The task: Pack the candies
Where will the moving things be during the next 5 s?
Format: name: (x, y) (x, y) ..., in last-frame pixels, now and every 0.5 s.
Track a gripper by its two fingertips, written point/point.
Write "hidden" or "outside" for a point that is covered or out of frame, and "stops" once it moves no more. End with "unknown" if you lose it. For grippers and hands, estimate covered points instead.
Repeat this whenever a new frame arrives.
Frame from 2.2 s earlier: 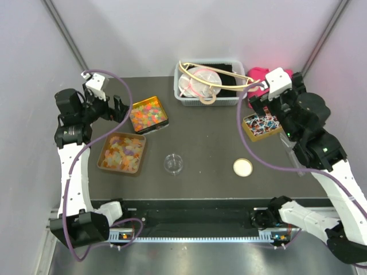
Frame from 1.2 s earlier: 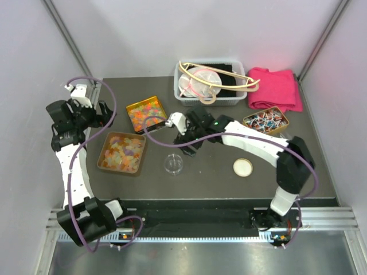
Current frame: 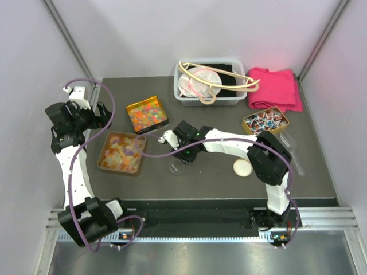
clear round jar: (178, 166) (182, 166) (183, 166) (183, 166) (189, 168) (194, 169) stops
copper tin of pastel candies: (122, 154) (122, 154) (122, 154) (122, 154) (122, 154) (122, 154) (122, 154) (122, 154) (125, 154) (142, 159) (143, 155)
robot's left gripper: (94, 113)/(113, 114) (95, 113)/(114, 114) (97, 114)/(115, 116) (97, 115)/(115, 116) (103, 119)/(120, 122) (99, 124)/(117, 126) (91, 129)/(107, 131) (101, 144)/(112, 147) (108, 150)/(112, 151) (129, 146)/(131, 147) (137, 138)/(138, 138)
robot's right gripper: (184, 163)/(187, 157) (190, 158)/(192, 154) (190, 159)/(192, 154) (188, 159)/(190, 154) (190, 158)/(191, 157) (196, 161)/(198, 156) (189, 157)/(194, 143) (186, 149)/(192, 133) (186, 148)/(191, 131) (186, 147)/(192, 130) (188, 143)/(195, 127)

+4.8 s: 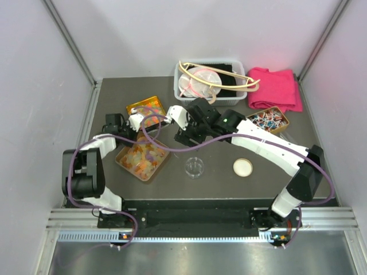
copper tin of pastel candies: (142, 159) (146, 147) (156, 139) (168, 132) (172, 128) stops
gold tin of bright candies: (147, 115) (147, 109) (146, 105) (145, 103) stops
clear plastic scoop: (291, 151) (291, 151) (291, 151) (291, 151) (291, 151) (291, 151) (291, 151) (291, 151) (291, 151) (286, 151) (276, 152)
robot's left gripper: (135, 140)/(136, 140) (137, 131)/(137, 131) (142, 127)/(142, 127) (156, 122)/(156, 122) (156, 119)/(156, 119) (156, 119)/(163, 120) (155, 122)/(168, 124) (154, 118)/(169, 121) (155, 112)/(171, 116) (156, 113)/(172, 117) (160, 113)/(175, 118)
robot's right gripper: (188, 144)/(194, 127) (189, 143)/(196, 127) (193, 138)/(201, 122) (214, 125)/(225, 111) (238, 129)/(252, 117) (269, 140)/(287, 133) (284, 167)/(301, 162) (286, 165)/(304, 160) (284, 168)/(300, 164) (285, 164)/(297, 161) (289, 164)/(292, 163)

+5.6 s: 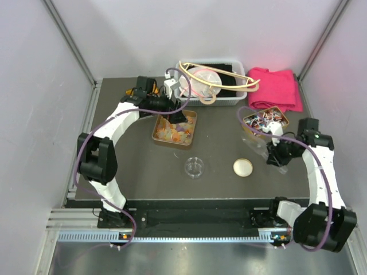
clear plastic scoop: (263, 152) (235, 140) (217, 142) (213, 140) (210, 140) (208, 141) (208, 140) (210, 135) (210, 129) (209, 124) (208, 124)
robot's left gripper: (180, 111)/(188, 120) (187, 109)/(190, 123) (191, 115)/(192, 127) (193, 121)/(192, 132) (194, 126)/(193, 133) (194, 129)/(194, 129) (194, 129)/(194, 129) (195, 125)/(195, 125) (195, 120)/(195, 120) stops
robot's right gripper: (268, 162)/(270, 159) (241, 151)/(242, 148) (226, 154)/(226, 151) (221, 153)/(221, 150) (217, 153)/(217, 150) (216, 152)/(217, 149) (218, 151)/(223, 134) (228, 152)/(237, 133) (222, 146)/(229, 129) (221, 139)/(227, 124) (219, 133)/(222, 123)

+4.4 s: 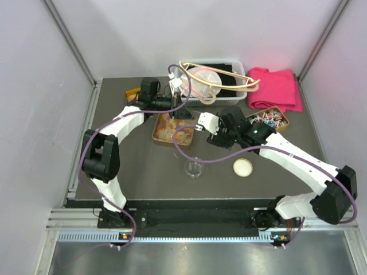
clear plastic scoop: (209, 124) (208, 124) (207, 125) (205, 127) (205, 128) (205, 128) (205, 127) (205, 126) (208, 121) (211, 115) (210, 116)
robot's left gripper: (194, 117)/(195, 117) (195, 118)/(195, 118) (194, 119)/(194, 119) (195, 121)/(195, 121) (195, 121)/(195, 121) (195, 121)/(195, 121) (195, 121)/(195, 121) (194, 118)/(195, 122) (163, 102)/(171, 105) (154, 123)/(167, 127) (152, 116)/(164, 121)
robot's right gripper: (222, 140)/(227, 124) (220, 134)/(224, 124) (215, 132)/(218, 124) (212, 131)/(214, 124) (212, 133)/(215, 123) (212, 132)/(215, 124) (213, 129)/(215, 125) (214, 128)/(216, 123) (218, 126)/(220, 122) (218, 121)/(220, 116) (218, 121)/(220, 116)

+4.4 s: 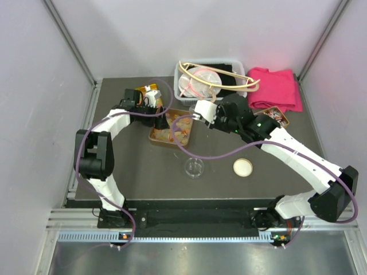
copper tin of pastel candies: (171, 128) (171, 129) (170, 129) (169, 129) (171, 132) (177, 135) (177, 128) (177, 122) (177, 118) (174, 113) (170, 109)
clear plastic scoop: (211, 115) (210, 116) (210, 116) (209, 116) (209, 116) (209, 115) (210, 114) (211, 113) (211, 109) (212, 106) (213, 105)
robot's left gripper: (156, 123)/(168, 127) (153, 117)/(166, 122) (148, 124)/(157, 127) (150, 129)/(153, 130) (152, 129)/(152, 129) (162, 134)/(162, 134) (165, 136)/(165, 136) (165, 125)/(165, 125) (163, 118)/(163, 118) (161, 113)/(161, 113) (157, 111)/(157, 111)
robot's right gripper: (218, 121)/(220, 116) (218, 121)/(220, 116) (218, 121)/(220, 116) (216, 122)/(218, 117) (214, 122)/(216, 117) (214, 123)/(216, 118) (214, 123)/(216, 118) (215, 121)/(217, 116) (216, 117)/(218, 112) (218, 113)/(220, 108) (218, 113)/(220, 108)

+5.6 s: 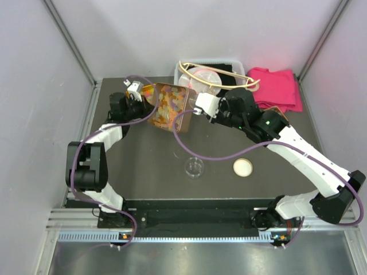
copper tin of pastel candies: (171, 108) (170, 107) (171, 107) (171, 108) (170, 110) (169, 110) (169, 109) (169, 116) stops
clear plastic scoop: (213, 105) (213, 104) (213, 104) (213, 104) (214, 103) (214, 103) (214, 103) (213, 104) (205, 116) (190, 111) (183, 108)
robot's left gripper: (157, 108)/(157, 108) (157, 107)/(157, 107) (158, 107)/(158, 107) (159, 107)/(159, 107) (159, 109)/(159, 109) (158, 108)/(158, 108) (158, 109)/(158, 109) (153, 116)/(153, 116) stops
robot's right gripper: (219, 113)/(221, 108) (219, 112)/(221, 107) (219, 112)/(222, 107) (219, 112)/(221, 107) (221, 111)/(223, 106) (221, 111)/(223, 106) (221, 111)/(223, 106) (219, 111)/(221, 106) (208, 119)/(207, 115) (197, 110)/(195, 106) (188, 102)/(185, 99)

